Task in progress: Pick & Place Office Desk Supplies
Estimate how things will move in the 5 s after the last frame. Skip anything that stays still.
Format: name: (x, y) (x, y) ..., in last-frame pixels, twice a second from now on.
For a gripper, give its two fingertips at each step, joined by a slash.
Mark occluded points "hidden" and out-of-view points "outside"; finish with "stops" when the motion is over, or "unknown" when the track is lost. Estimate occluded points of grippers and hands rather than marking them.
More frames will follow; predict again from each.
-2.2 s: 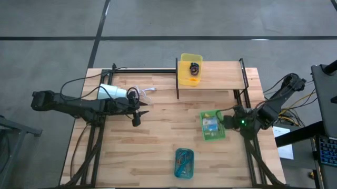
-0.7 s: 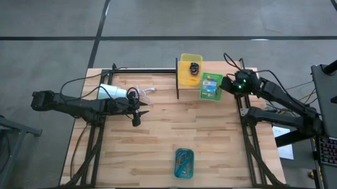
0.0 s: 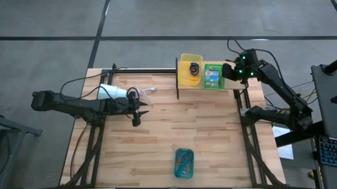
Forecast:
green basket with stationery: (214, 77) (212, 70) (209, 68) (209, 69) (211, 70) stops
robot's right gripper: (222, 76)/(222, 76) (219, 69)/(220, 69) (215, 67)/(215, 67) (218, 68)/(218, 68) (219, 70)/(219, 70) (218, 70)/(218, 70) (217, 70)/(219, 70) (219, 67)/(221, 68) (222, 76)/(224, 76) (211, 95)/(213, 93) (201, 117)/(202, 114)

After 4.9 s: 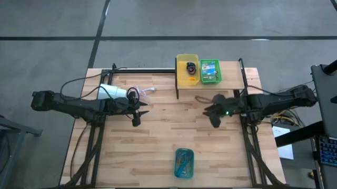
teal basket with scissors: (184, 163) (184, 163) (184, 163) (184, 163) (184, 163) (185, 164) (185, 164) (190, 159) (202, 145) (214, 130) (225, 115)
robot's right gripper: (203, 113)/(204, 110) (198, 131)/(198, 128) (189, 149)/(189, 143) (187, 171)/(186, 164) (187, 183)/(186, 176) (185, 184)/(184, 177) (185, 181)/(185, 180) (186, 180)/(186, 180) (199, 165)/(199, 165) (214, 146)/(214, 146) (221, 133)/(221, 133)

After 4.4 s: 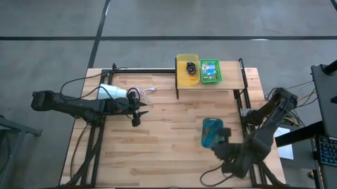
teal basket with scissors: (212, 133) (223, 118) (233, 103) (230, 95) (227, 87) (219, 84) (211, 87) (213, 82) (222, 71) (230, 67) (235, 69)
robot's right gripper: (212, 149)/(212, 149) (219, 136)/(219, 136) (229, 117)/(229, 117) (226, 107)/(226, 107) (223, 101)/(223, 101) (213, 97)/(213, 97) (211, 101)/(211, 101) (211, 95)/(211, 95) (218, 83)/(218, 83) (226, 77)/(226, 77) (230, 80)/(230, 80)

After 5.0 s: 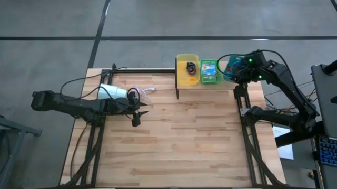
robot's right gripper: (230, 80)/(230, 80) (228, 82)/(228, 82) (230, 82)/(230, 82) (229, 81)/(229, 81) (230, 81)/(230, 80) (231, 82)/(231, 78) (233, 82)/(233, 77) (228, 85)/(228, 80) (226, 92)/(225, 89) (214, 93)/(214, 91) (199, 96)/(199, 95)

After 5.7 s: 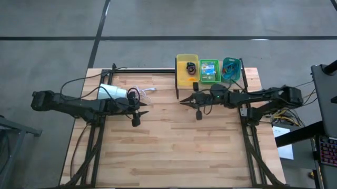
robot's left gripper: (147, 105)/(149, 111) (147, 105)/(149, 111) (147, 105)/(149, 111) (147, 105)/(148, 112) (147, 105)/(148, 112) (147, 106)/(148, 112) (147, 106)/(148, 112) (146, 108)/(147, 114) (141, 112)/(141, 118) (148, 110)/(148, 116) (138, 111)/(137, 118)
robot's right gripper: (180, 103)/(180, 102) (173, 109)/(173, 109) (186, 112)/(186, 112) (197, 113)/(197, 113) (204, 117)/(204, 116) (208, 124)/(208, 124) (213, 121)/(213, 121) (218, 115)/(218, 115) stops

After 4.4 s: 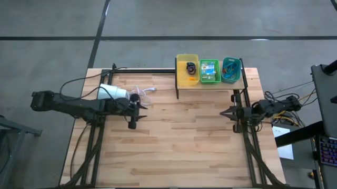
robot's left gripper: (147, 109)/(147, 116) (141, 110)/(139, 116) (136, 115)/(135, 122) (131, 120)/(128, 127) (128, 124)/(126, 131) stops

